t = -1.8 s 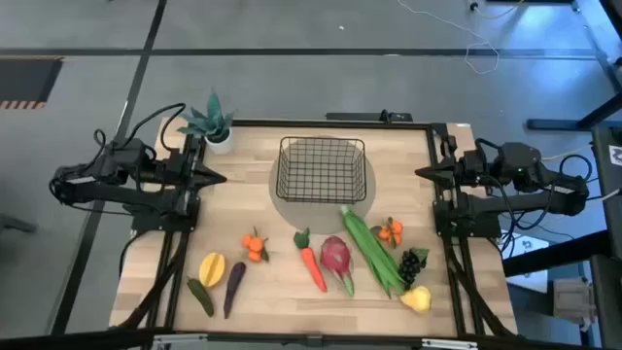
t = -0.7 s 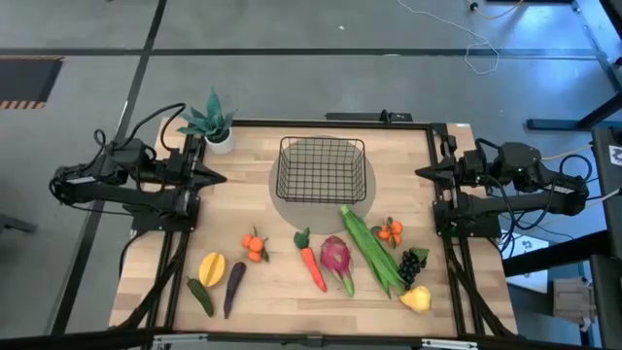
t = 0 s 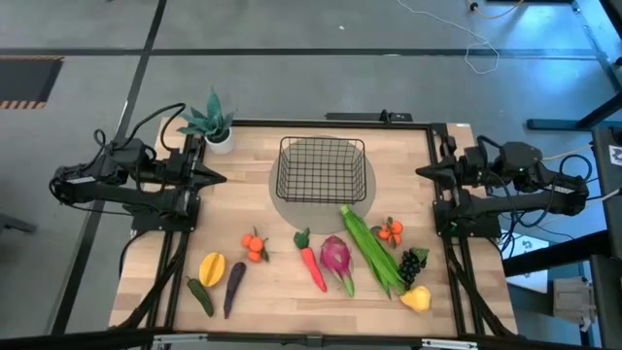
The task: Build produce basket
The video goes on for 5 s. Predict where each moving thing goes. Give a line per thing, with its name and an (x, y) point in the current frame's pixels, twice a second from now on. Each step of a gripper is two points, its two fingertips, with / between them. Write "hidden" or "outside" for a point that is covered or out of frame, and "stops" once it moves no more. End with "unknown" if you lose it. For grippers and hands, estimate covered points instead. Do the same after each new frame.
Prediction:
orange cluster with leaves: (389, 232) (389, 232) (389, 232) (389, 232) (389, 232) (389, 232) (389, 232) (389, 233) (395, 233) (361, 198) (333, 170)
robot's left gripper: (228, 178)/(228, 178) (226, 173)/(226, 173) (228, 169)/(228, 169) (240, 168)/(239, 178) (243, 169)/(242, 179) (253, 173)/(252, 183) (258, 176)/(258, 186) stops
robot's right gripper: (415, 172)/(415, 172) (415, 185)/(415, 185) (401, 190)/(401, 190) (373, 198)/(371, 189) (362, 209)/(360, 197) (381, 245)/(378, 237) (389, 237)/(396, 228) (385, 233)/(394, 224) (388, 233)/(388, 233) (357, 199)/(357, 199) (334, 165)/(334, 165)

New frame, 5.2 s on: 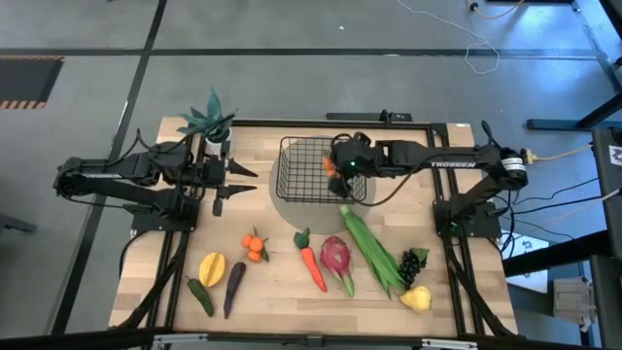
orange cluster with leaves: (329, 165) (321, 189) stops
robot's right gripper: (333, 165)/(333, 164) (330, 175)/(335, 167) (374, 249)/(377, 241) (406, 262)/(414, 255) (418, 274)/(427, 267) (417, 273)/(424, 265) (410, 281)/(418, 273) (407, 269)/(415, 265) (407, 269)/(416, 266) (412, 267)/(413, 266) (354, 217)/(355, 216)

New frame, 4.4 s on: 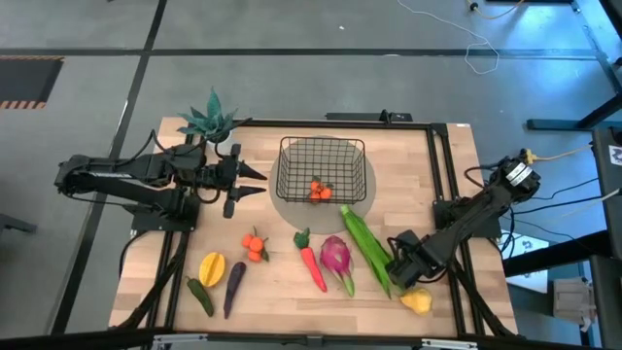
dark grape bunch: hidden hidden hidden (314, 168) (307, 171) (299, 175) stops
corn in green husk: (373, 251) (373, 251) (373, 251) (373, 251) (373, 251) (373, 251) (373, 251) (373, 251) (374, 249) (374, 248) (368, 239)
robot's right gripper: (412, 266)/(413, 266) (366, 233)/(366, 232) (318, 173)/(318, 172) (318, 177)/(321, 174) (316, 175)/(322, 167) (353, 218)/(357, 209) (396, 268)/(402, 258) (373, 248)/(380, 239) (364, 240)/(372, 234) (364, 245)/(370, 239) (370, 243)/(370, 243)

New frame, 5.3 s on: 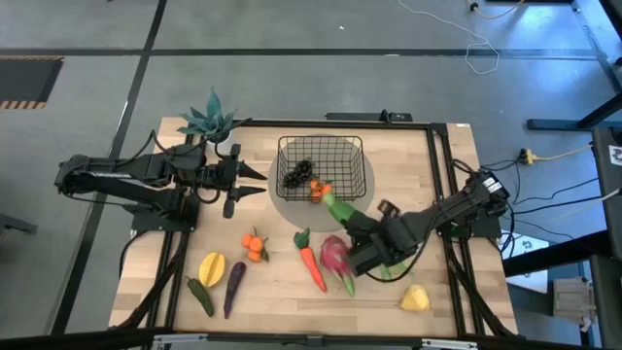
corn in green husk: (364, 233) (346, 180) (334, 152) (335, 160) (335, 168) stops
robot's right gripper: (360, 227)/(360, 227) (339, 145)/(339, 145) (329, 156)/(329, 156) (327, 166)/(328, 163) (320, 162)/(323, 156) (332, 164)/(336, 158) (324, 173)/(327, 167) (319, 177)/(322, 172) (325, 174)/(328, 167) (332, 189)/(334, 182) (336, 186)/(338, 178)

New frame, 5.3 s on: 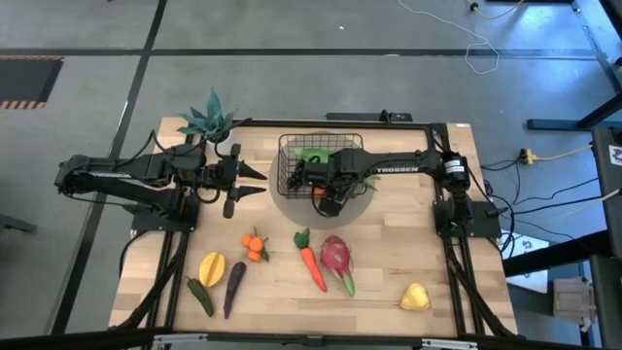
yellow star fruit: (212, 269) (212, 269) (212, 269) (212, 269) (212, 269) (212, 269) (212, 269) (212, 269) (214, 269) (215, 259) (256, 211)
robot's left gripper: (267, 178)/(267, 188) (267, 178)/(267, 188) (267, 179)/(267, 188) (267, 178)/(267, 188) (267, 207)/(266, 214) (234, 265)/(234, 272) (207, 258)/(213, 263) (206, 269)/(215, 274) (207, 269)/(216, 274) (216, 271)/(216, 271) (255, 222)/(255, 222)
robot's right gripper: (333, 193)/(336, 186) (337, 179)/(339, 172) (370, 218)/(372, 210) (393, 226)/(395, 218) (389, 228)/(390, 220) (389, 233)/(391, 226) (383, 228)/(386, 221) stops

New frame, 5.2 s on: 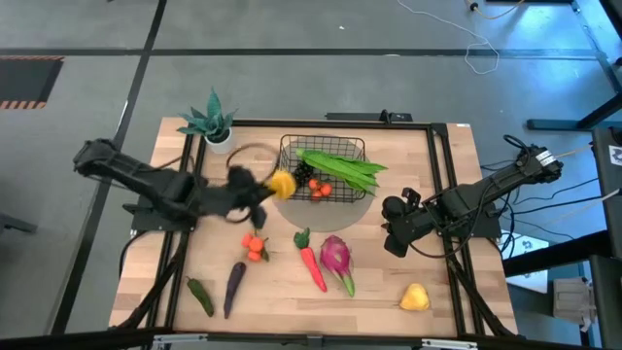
yellow star fruit: (281, 185) (300, 174) (301, 179) (302, 185) stops
dark green pepper: (200, 296) (200, 296) (200, 296) (200, 296) (200, 296) hidden hidden hidden (280, 220) stops
purple eggplant: (233, 288) (233, 288) (233, 288) (233, 288) (233, 288) (233, 288) (237, 288) (253, 287) (253, 287) hidden hidden
orange cluster with leaves: (255, 246) (255, 246) (255, 246) (255, 246) (255, 246) (255, 246) (260, 242) (286, 227) (305, 220) stops
robot's left gripper: (277, 189)/(277, 189) (294, 163)/(295, 166) (295, 165)/(298, 171) (248, 249)/(249, 255) (192, 281)/(197, 287) (188, 309)/(191, 316) (216, 274)/(217, 281) (277, 232)/(277, 239) (244, 269)/(244, 277) (263, 303)/(262, 311) (242, 249)/(241, 255)
robot's right gripper: (382, 227)/(384, 220) (382, 227)/(384, 220) (382, 229)/(384, 221) (385, 237)/(387, 230) (385, 238)/(387, 230) (385, 237)/(387, 230) (385, 237)/(387, 230) (385, 237)/(387, 230) (386, 241)/(388, 233) stops

